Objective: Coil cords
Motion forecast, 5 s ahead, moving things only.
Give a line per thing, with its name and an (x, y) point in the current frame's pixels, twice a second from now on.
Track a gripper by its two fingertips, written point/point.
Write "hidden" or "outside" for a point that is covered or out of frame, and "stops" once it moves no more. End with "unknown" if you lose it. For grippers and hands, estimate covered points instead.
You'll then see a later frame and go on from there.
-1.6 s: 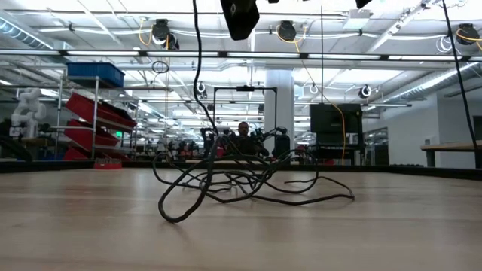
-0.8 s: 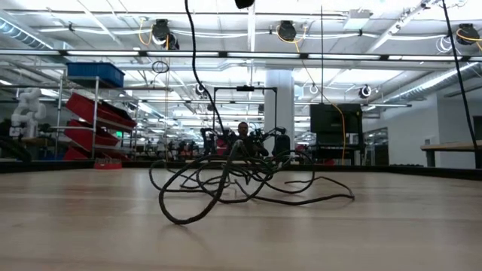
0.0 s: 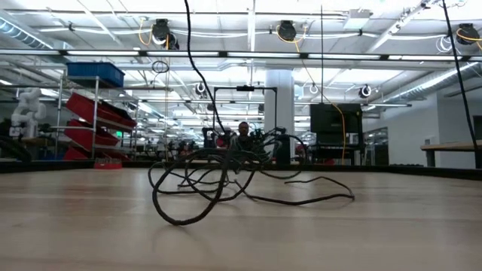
black cord: (225, 165) (223, 163) (220, 162) (222, 162) (226, 162) (225, 160) (228, 162) (232, 163) (236, 165) (233, 164) (229, 157)

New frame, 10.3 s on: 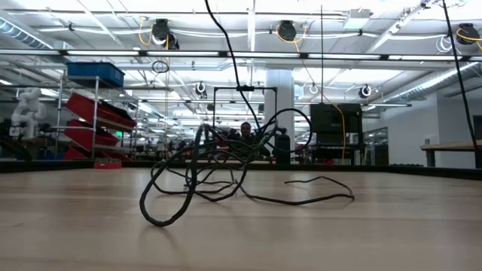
black cord: (227, 156) (229, 157) (230, 158) (231, 158) (232, 159) (231, 158) (230, 158) (230, 157) (221, 153) (212, 148) (202, 144)

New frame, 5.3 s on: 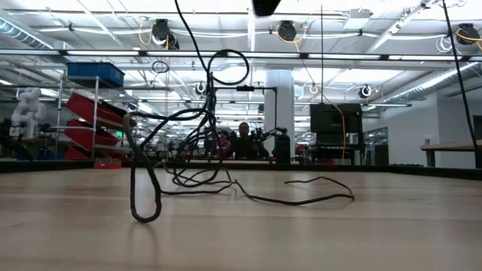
black cord: (197, 141) (194, 138) (192, 136) (195, 135) (174, 134) (165, 139) (165, 136) (171, 128) (206, 131) (207, 139) (201, 143)

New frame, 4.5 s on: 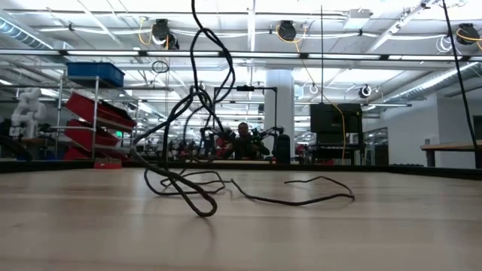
black cord: (207, 139) (201, 143) (168, 150) (165, 154) (156, 140) (153, 131) (182, 136) (238, 148) (279, 151) (279, 159) (191, 165)
right gripper: outside outside outside outside (168, 23)/(181, 0) (132, 25)/(127, 4) (122, 37)/(108, 23) (195, 68)/(191, 64) (275, 79)/(269, 74) (321, 56)/(313, 51) outside

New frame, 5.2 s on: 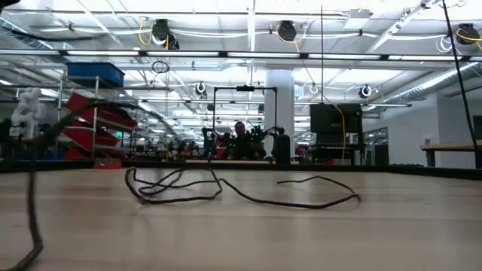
black cord: (137, 160) (138, 146) (152, 151) (165, 153) (188, 156) (208, 160) (221, 164) (222, 167) (225, 168) (234, 168) (223, 165)

